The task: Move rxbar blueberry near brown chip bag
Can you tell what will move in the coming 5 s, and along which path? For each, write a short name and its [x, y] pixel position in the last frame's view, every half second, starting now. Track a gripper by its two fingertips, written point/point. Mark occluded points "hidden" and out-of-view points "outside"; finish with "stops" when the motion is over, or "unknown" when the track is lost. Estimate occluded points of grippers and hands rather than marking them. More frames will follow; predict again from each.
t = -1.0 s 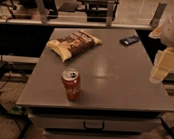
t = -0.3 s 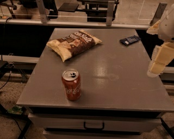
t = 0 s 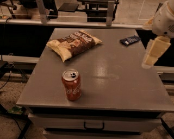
robot gripper with yellow fingers: [145, 67]/[142, 27] [140, 56]/[137, 21] [138, 50]/[134, 19] [138, 46]/[133, 17] [141, 44]/[135, 14] [145, 43]/[133, 13] [145, 43]/[130, 15] [144, 44]/[128, 18] [144, 46]/[125, 24] [142, 47]/[122, 29] [140, 49]/[120, 31]

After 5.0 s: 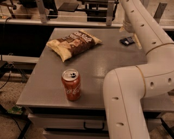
blue rxbar blueberry snack bar: [130, 40] [130, 40] [130, 41] [130, 41] [130, 41] [128, 39] [125, 37] [122, 40] [118, 43] [112, 46] [107, 45]
robot gripper with yellow fingers: [140, 49]/[120, 31] [138, 49]/[121, 35] [135, 48]/[122, 38] [133, 47]/[124, 39] [130, 46]/[125, 40] [128, 44]/[123, 38] [126, 42]/[122, 36] [122, 44]/[118, 38] [117, 47]/[114, 41] [111, 50]/[108, 43] [106, 49]/[103, 42]

